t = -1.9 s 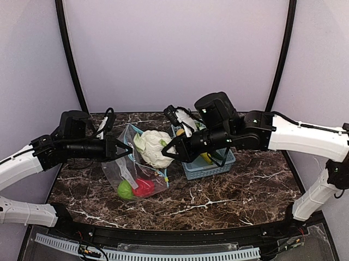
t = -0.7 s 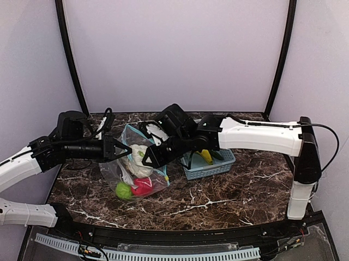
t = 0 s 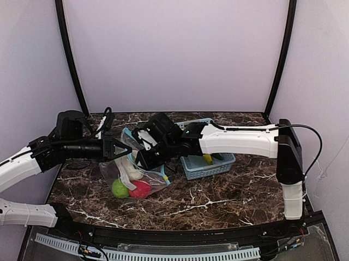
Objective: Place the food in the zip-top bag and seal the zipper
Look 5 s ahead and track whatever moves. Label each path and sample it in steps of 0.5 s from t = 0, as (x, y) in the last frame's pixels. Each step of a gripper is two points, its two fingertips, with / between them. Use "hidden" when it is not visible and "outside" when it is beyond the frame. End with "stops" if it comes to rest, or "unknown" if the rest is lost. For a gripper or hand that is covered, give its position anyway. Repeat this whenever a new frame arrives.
clear zip-top bag: (133, 169) (133, 169) (144, 178) (139, 181) (138, 181) (140, 180) (143, 180) (147, 175) (153, 168) (158, 162) (156, 161)
white cauliflower: (131, 166) (131, 165) (146, 174) (139, 174) (137, 173) (140, 173) (144, 173) (147, 171) (150, 167) (154, 163) (151, 163)
red apple: (140, 189) (139, 188) (155, 199) (155, 195) (155, 194) (156, 196) (157, 198) (160, 196) (166, 191) (171, 187) (170, 185)
round green fruit: (121, 188) (121, 187) (140, 206) (140, 206) (139, 206) (139, 206) (139, 206) (146, 198) (158, 185) (170, 171) (167, 169)
dark purple fruit: hidden hidden (131, 192) (123, 196) (119, 198) (120, 196) (121, 194) hidden hidden hidden hidden
left gripper: (132, 149)/(132, 151) (130, 148)/(130, 150) (130, 148)/(130, 150) (130, 148)/(130, 150) (131, 149)/(131, 151) (133, 151)/(133, 153) (136, 152)/(136, 154) (139, 149)/(139, 151) (142, 143)/(142, 145) (145, 136)/(145, 139) (139, 147)/(139, 149)
right gripper: (136, 164)/(141, 156) (134, 160)/(140, 153) (136, 154)/(143, 144) (148, 152)/(154, 143) (155, 152)/(160, 145) (156, 154)/(161, 149) (158, 157)/(162, 153) (160, 156)/(163, 153) (163, 154)/(166, 152) (166, 152)/(168, 150) (164, 150)/(166, 147)

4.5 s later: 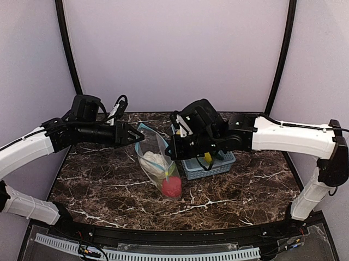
clear zip-top bag: (158, 162) (156, 161) (154, 160) (153, 160) (151, 160) stops
white cauliflower: (154, 163) (151, 163) (148, 164) (147, 164) stops
white radish with green leaves: hidden hidden hidden hidden hidden (206, 137) (206, 137) (206, 137) (206, 137) (208, 125) (202, 110)
red apple: (171, 187) (170, 185) (169, 184) (168, 184) (166, 184) (165, 184) stops
round green fruit: (170, 171) (167, 169) (165, 168) (163, 168) (161, 168) (160, 169) (160, 169) stops
left gripper: (145, 136)/(145, 139) (139, 147)/(139, 149) (135, 153)/(135, 156) (133, 152)/(133, 155) (131, 151)/(131, 153) stops
right gripper: (166, 152)/(168, 150) (164, 150)/(166, 147) (168, 147)/(170, 144) (180, 143)/(183, 139) (192, 139)/(195, 134) (202, 140)/(206, 134) (207, 143)/(214, 138) (202, 138)/(211, 134) (201, 138)/(210, 133) (204, 127)/(211, 122) (196, 111)/(202, 107)

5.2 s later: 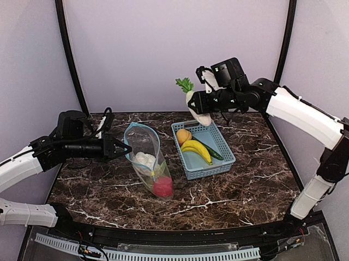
white radish with green leaves: (196, 105) (160, 116) (134, 127) (139, 134) (145, 141) (147, 145) (147, 148) (151, 155) (155, 155) stops
round green fruit: (159, 173) (158, 174) (158, 176) (155, 179) (152, 183) (151, 184) (151, 184) (153, 185) stops
right gripper: (189, 105)/(196, 102) (152, 117)/(159, 113) (126, 130)/(133, 125) (132, 139)/(140, 134) (139, 147)/(147, 142) (141, 143)/(150, 139) (140, 135)/(149, 132) (140, 152)/(148, 149) (144, 150)/(151, 146) (142, 150)/(149, 144) (147, 156)/(153, 151)

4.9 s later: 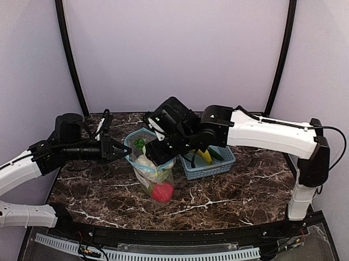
clear zip-top bag: (152, 164) (152, 163) (154, 166) (155, 167) (154, 164) (154, 164) (155, 151) (152, 157) (151, 161) (149, 160) (148, 161)
white cauliflower: (146, 167) (145, 167) (146, 165) (146, 166) (145, 166) (145, 166) (148, 155) (144, 162) (143, 165) (141, 165) (140, 165)
white radish with green leaves: (156, 156) (155, 155) (162, 156) (164, 156) (162, 153) (162, 152) (160, 142) (158, 148) (158, 149) (154, 146) (154, 147)
red apple: (162, 192) (163, 189) (165, 187) (165, 187) (165, 188) (165, 188) (170, 175) (165, 183) stops
round green fruit: (154, 187) (151, 186) (150, 187) (150, 187) (150, 187) (150, 187) (159, 173) (154, 182) (150, 185) stops
left gripper: (132, 150)/(132, 152) (132, 150)/(132, 152) (133, 150)/(133, 152) (133, 150)/(133, 152) (134, 150)/(134, 152) (134, 150)/(134, 152) (132, 142)/(132, 144) (133, 145)/(133, 147) (131, 149)/(131, 151) (129, 150)/(129, 152) (127, 150)/(127, 152)
right gripper: (147, 156)/(153, 151) (146, 154)/(152, 151) (152, 154)/(158, 152) (153, 153)/(160, 150) (156, 142)/(163, 139) (168, 146)/(172, 143) (169, 137)/(171, 135) (165, 139)/(168, 137) (167, 135)/(173, 132) (198, 130)/(205, 127) (207, 142)/(214, 138)

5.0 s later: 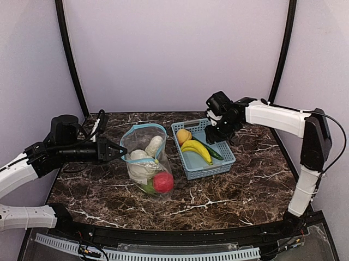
clear zip-top bag: (148, 161) (147, 161) (146, 161) (145, 162) (144, 163) (145, 164) (145, 166) (145, 167) (144, 167) (143, 171) (142, 171)
white radish with green leaves: (154, 147) (153, 147) (152, 147) (151, 148) (151, 149) (152, 150) (154, 151) (153, 153) (153, 155) (153, 159) (152, 160)
green cucumber: (208, 148) (208, 148) (208, 148) (211, 135) (210, 120) (186, 107) (151, 108) (140, 120) (139, 140) (150, 151) (150, 151)
red apple: (162, 182) (162, 182) (162, 182) (160, 184) (158, 186) (157, 187) (157, 189) (157, 190) (156, 190) (152, 194) (151, 194)
round green fruit: (148, 185) (148, 185) (147, 185) (145, 187) (143, 189) (142, 190) (141, 190) (140, 191) (140, 191) (136, 193) (135, 194)
orange peach: (184, 136) (184, 136) (184, 136) (187, 134) (190, 133) (191, 132) (191, 132) hidden hidden hidden hidden
right gripper: (207, 142)/(214, 139) (207, 146)/(215, 142) (206, 150)/(212, 146) (210, 137)/(215, 133) (209, 123)/(214, 120) (184, 112)/(189, 109) (150, 117)/(155, 113) (138, 129)/(144, 126) (139, 145)/(144, 141) (142, 139)/(150, 136) (144, 145)/(152, 142)

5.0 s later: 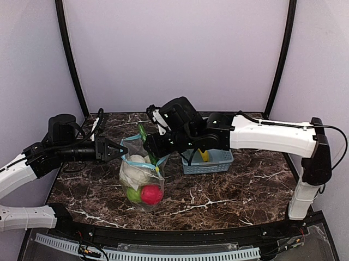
clear zip-top bag: (142, 171) (142, 171) (143, 171) (142, 172) (140, 173) (137, 176) (133, 179) (134, 178) (137, 177) stops
white cauliflower: (136, 170) (136, 171) (136, 171) (135, 171) (133, 172) (130, 174) (125, 177) stops
white radish with green leaves: (152, 160) (152, 160) (153, 161) (153, 161) hidden hidden hidden hidden (154, 172) (154, 172) (152, 168)
green cucumber: (150, 151) (152, 151) (154, 150) (152, 154) (146, 162) (142, 170) (140, 175) (142, 172) (144, 169) (144, 168) (141, 166)
red apple: (151, 194) (151, 195) (150, 196) (150, 197) (146, 198) (139, 200) (131, 204) (131, 204) (132, 202) (132, 202) (136, 200)
round green fruit: (135, 194) (134, 194) (134, 194) (133, 194) (130, 194) (124, 194) (118, 196) (117, 195) (118, 194) (118, 194) (121, 193)
right gripper: (144, 146)/(152, 143) (147, 148)/(154, 145) (149, 145)/(155, 142) (147, 145)/(153, 142) (141, 154)/(148, 151) (137, 162)/(144, 159) (135, 171)/(142, 167) (141, 170)/(149, 165) (154, 160)/(162, 154) (156, 163)/(160, 157) (152, 147)/(154, 145)

